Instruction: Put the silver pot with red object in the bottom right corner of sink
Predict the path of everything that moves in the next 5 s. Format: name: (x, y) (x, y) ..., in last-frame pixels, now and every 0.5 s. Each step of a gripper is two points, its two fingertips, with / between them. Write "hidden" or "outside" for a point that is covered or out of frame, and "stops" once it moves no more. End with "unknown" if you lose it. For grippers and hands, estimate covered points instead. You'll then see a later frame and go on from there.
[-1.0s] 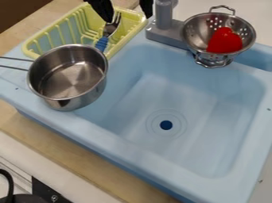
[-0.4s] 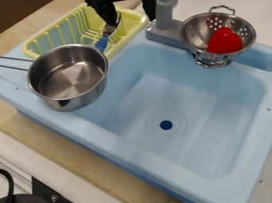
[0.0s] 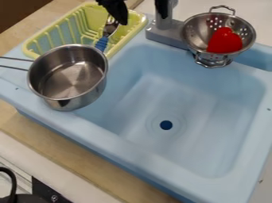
silver colander: (218, 37) (218, 37) (218, 37) (218, 37) (218, 38) (219, 39) (219, 40) (218, 55) (218, 78) (218, 98) (216, 102)
red toy strawberry: (224, 42) (224, 42) (224, 42) (224, 42) (224, 43) (222, 45) (221, 47) (219, 63) (219, 87) (219, 107) (218, 111)
black robot gripper: (125, 25)/(164, 19) (147, 29)/(187, 23) (158, 31)/(198, 24) (162, 37)/(202, 30) (168, 41)/(198, 35) (175, 43)/(194, 40) (182, 46)/(190, 44) (178, 60)/(186, 58) (176, 80)/(185, 79) (178, 97)/(186, 96) (176, 104)/(185, 103)

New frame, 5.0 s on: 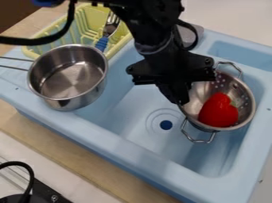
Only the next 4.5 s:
silver colander: (216, 102) (216, 103) (218, 104) (206, 115) (198, 119) (194, 120) (192, 121) stops
red toy strawberry: (218, 111) (218, 112) (220, 113) (215, 121) (210, 125) (205, 126) stops
black robot gripper: (176, 104)/(185, 103) (176, 105)/(185, 104) (178, 106)/(186, 105) (167, 115)/(176, 114) (158, 119)/(170, 119) (151, 121)/(168, 121) (144, 108)/(179, 108) (146, 87)/(193, 84) (153, 58)/(199, 53) (138, 41)/(180, 36)

